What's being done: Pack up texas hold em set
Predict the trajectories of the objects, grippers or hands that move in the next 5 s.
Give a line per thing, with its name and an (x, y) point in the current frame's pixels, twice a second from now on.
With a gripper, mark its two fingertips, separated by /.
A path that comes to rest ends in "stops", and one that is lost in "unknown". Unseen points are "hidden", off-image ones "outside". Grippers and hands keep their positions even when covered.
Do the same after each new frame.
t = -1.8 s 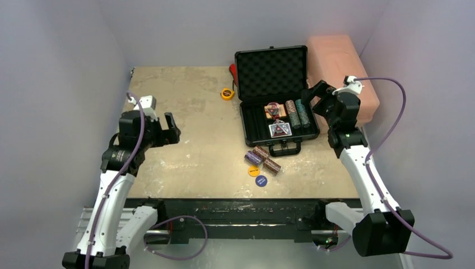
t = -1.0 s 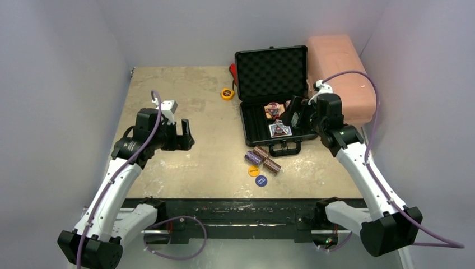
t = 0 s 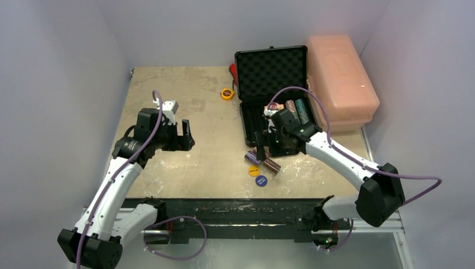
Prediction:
robot's right gripper: (258, 158)/(276, 153) (260, 162)/(278, 159) (261, 163)/(278, 161) (266, 167)/(279, 166) (268, 167)/(276, 167) (265, 169)/(280, 168) (265, 171)/(278, 169) stops

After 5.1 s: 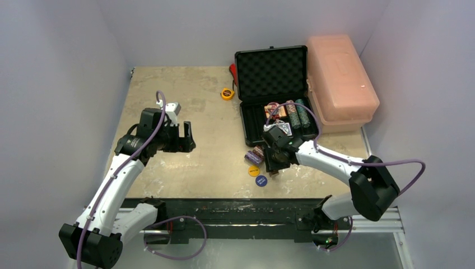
brown poker chip stack: (272, 168) (271, 155) (269, 136) (263, 127) (253, 121) (244, 115) (245, 112) (248, 111) stops
robot's right gripper: (268, 170)/(276, 168) (266, 154)/(274, 153) (266, 129)/(275, 130) (258, 127)/(268, 127) (247, 116)/(256, 115) (239, 114)/(248, 114) (240, 109)/(249, 109) (243, 111)/(251, 111) stops

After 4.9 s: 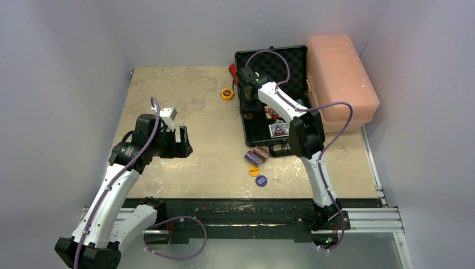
robot's right gripper: (244, 112)/(252, 112) (238, 110)/(257, 109) (249, 113)/(259, 113) (256, 122)/(256, 122) (253, 125)/(254, 125) (250, 120)/(250, 120) (251, 120)/(251, 120) (248, 111)/(249, 111) (246, 102)/(252, 102) (252, 75)/(271, 76) (268, 83)/(291, 84)

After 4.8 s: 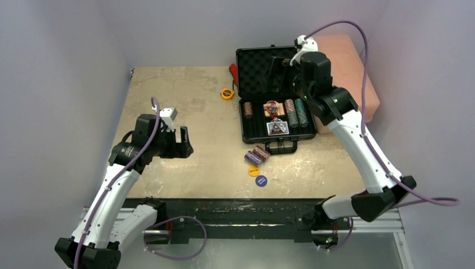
robot's left gripper: (175, 150)/(193, 150) (181, 152)/(199, 154) (198, 158)/(216, 162) (221, 149)/(239, 158) (241, 145)/(257, 157) (247, 150)/(261, 163) (250, 153)/(263, 165) (252, 153)/(262, 162) (243, 154)/(253, 163) (233, 158)/(243, 167) (231, 155)/(245, 167)
robot's right gripper: (262, 78)/(284, 79) (276, 105)/(298, 106) (273, 124)/(293, 123) (270, 131)/(290, 130) (272, 128)/(292, 126) (270, 128)/(290, 127) stops

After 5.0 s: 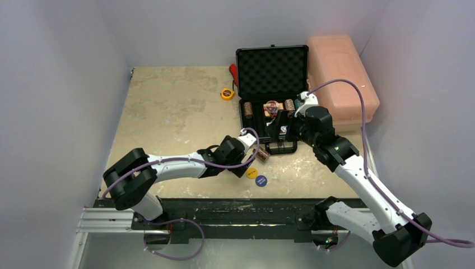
robot's left gripper: (230, 155)/(245, 167) (226, 143)/(243, 156) (199, 135)/(221, 145) (181, 134)/(204, 145) (179, 139)/(200, 151) (159, 137)/(183, 144) stops
robot's right gripper: (267, 128)/(286, 127) (266, 128)/(286, 127) (262, 132)/(281, 130) (253, 136)/(271, 132) (237, 145)/(254, 138) (232, 149)/(249, 141) (227, 160)/(241, 150) (228, 167)/(239, 157) (231, 167)/(237, 161) stops

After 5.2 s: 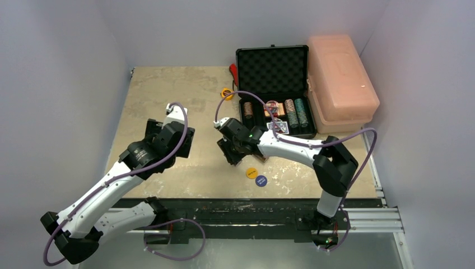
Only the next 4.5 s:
purple poker chip stack: (235, 158) (240, 139) (254, 118) (253, 103) (253, 93) (253, 95) (256, 102) (257, 107) stops
robot's right gripper: (229, 160)/(236, 155) (235, 138)/(243, 133) (249, 114)/(258, 111) (250, 101)/(259, 99) (246, 87)/(255, 86) (251, 89)/(259, 89) (251, 97)/(259, 97) (253, 105)/(261, 105) stops

